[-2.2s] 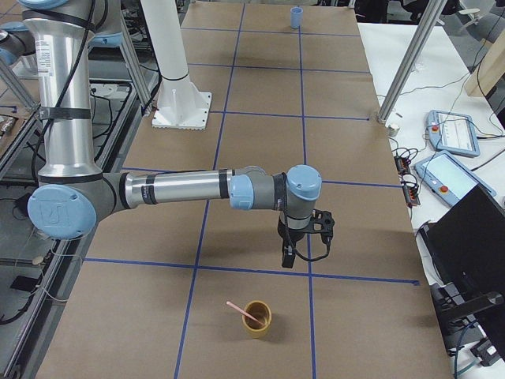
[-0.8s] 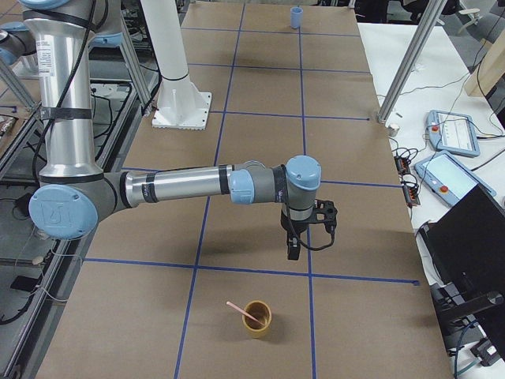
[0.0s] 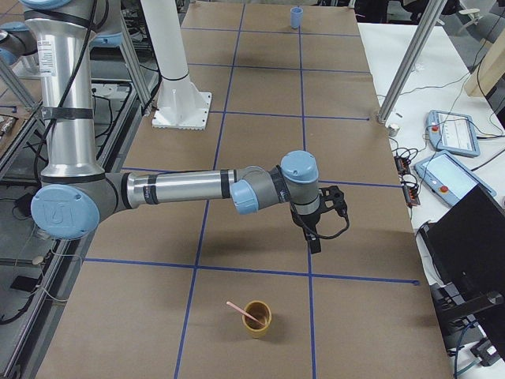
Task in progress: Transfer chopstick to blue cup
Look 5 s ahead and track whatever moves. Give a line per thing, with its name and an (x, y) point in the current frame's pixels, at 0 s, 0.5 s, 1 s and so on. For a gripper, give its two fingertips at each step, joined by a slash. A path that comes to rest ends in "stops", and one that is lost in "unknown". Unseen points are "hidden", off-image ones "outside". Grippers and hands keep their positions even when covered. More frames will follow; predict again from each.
blue cup: (296, 18) (296, 18) (296, 18) (296, 18) (296, 18) (296, 18) (296, 18) (295, 17) (294, 15) (299, 10) (292, 32)
robot's left gripper: outside outside outside (306, 4)/(304, 12) (300, 9)/(298, 16) (298, 12)/(296, 19) (297, 15)/(295, 21) (296, 19)/(295, 21) (295, 17)/(294, 18) (300, 10)/(300, 10) (297, 25)/(297, 26)
robot's right gripper: (306, 227)/(314, 251) (313, 214)/(321, 238) (315, 211)/(321, 236) (314, 213)/(320, 237) (314, 214)/(320, 239) (313, 215)/(320, 239) (313, 215)/(319, 239) (313, 215)/(319, 240) (313, 215)/(319, 240) stops

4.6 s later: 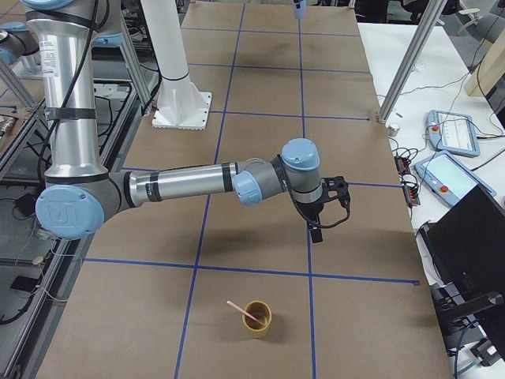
blue cup: (300, 9) (290, 36) (281, 64) (271, 91) (266, 100) (264, 104) stops
robot's left gripper: (300, 10)/(300, 11) (296, 30)/(296, 31) (281, 65)/(281, 65) (273, 94)/(273, 95) (266, 104)/(267, 104) (265, 106)/(265, 106) (265, 108)/(265, 108) (265, 105)/(265, 110) (261, 87)/(261, 97) (273, 61)/(270, 71) (298, 28)/(293, 39)
robot's right gripper: (311, 217)/(317, 241) (310, 218)/(315, 242) (309, 218)/(315, 242) (308, 219)/(313, 243) (308, 219)/(313, 244) (308, 219)/(313, 244) (308, 219)/(313, 244) (308, 219)/(313, 244) (308, 219)/(313, 244) (307, 219)/(312, 244) (299, 223)/(303, 248)

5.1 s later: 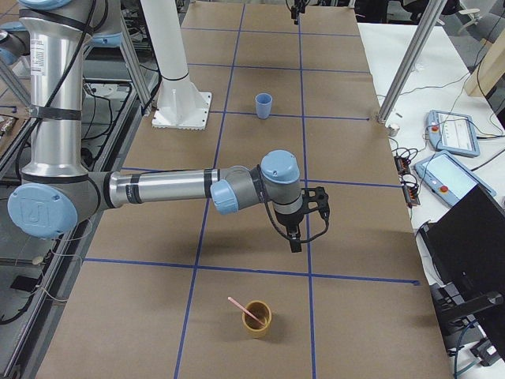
pink chopstick: (247, 312) (247, 312) (247, 312) (247, 312) (247, 312) (247, 312) (248, 311) (249, 310) (250, 309) (249, 300) (254, 294)
robot's left gripper: (304, 17)/(297, 27) outside outside outside outside stops
robot's right gripper: (293, 224)/(298, 250) (274, 238)/(278, 266) (251, 265)/(255, 296) (238, 284)/(239, 313) (232, 293)/(233, 316) (233, 298)/(234, 312) (235, 303)/(235, 307) (235, 302)/(235, 305) (237, 300)/(237, 303) (236, 291)/(236, 294) (229, 293)/(230, 296)

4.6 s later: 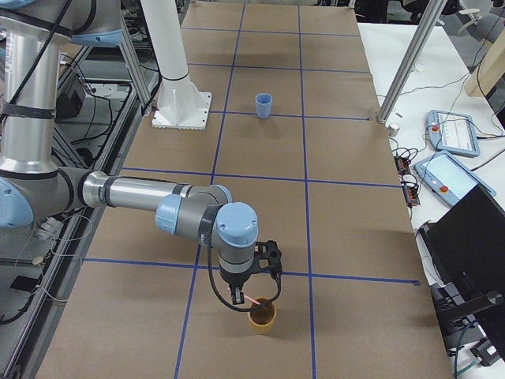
pink chopstick: (249, 298) (255, 293) (261, 288) (273, 266) (293, 226) (312, 187) (308, 136) (296, 106) (283, 93) (273, 86) (267, 90)
robot's right gripper: (235, 290)/(235, 293) (229, 293)/(230, 296) (240, 281)/(241, 284) (249, 273)/(250, 276) (276, 240)/(278, 242) (304, 187)/(306, 189) (305, 133)/(307, 134) (286, 93)/(288, 94) (276, 86)/(278, 86) (268, 84)/(270, 84) (260, 85)/(262, 85)

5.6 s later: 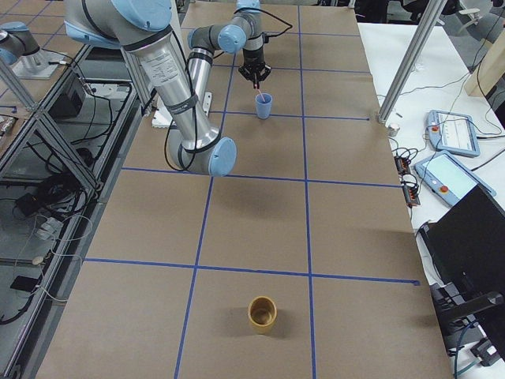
robot's right gripper: (255, 89)/(257, 89) (254, 91)/(256, 91) (252, 89)/(257, 89) (249, 88)/(259, 87) (251, 77)/(270, 76) (277, 81)/(297, 80) (307, 107)/(330, 109) (321, 136)/(344, 137) (321, 187)/(343, 200) (273, 243)/(285, 268) (252, 258)/(256, 287)

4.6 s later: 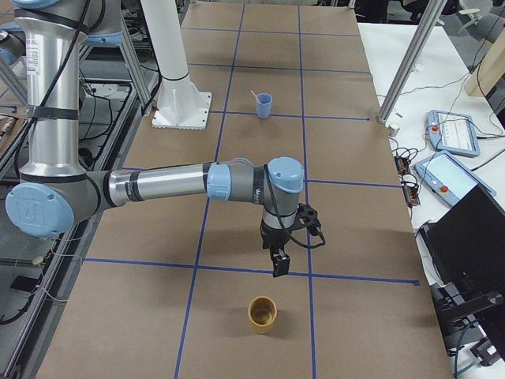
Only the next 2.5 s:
robot's right gripper: (267, 248)/(278, 274) (251, 258)/(255, 286) (255, 254)/(255, 283) (258, 248)/(260, 277) (260, 245)/(262, 274) (261, 244)/(263, 272)

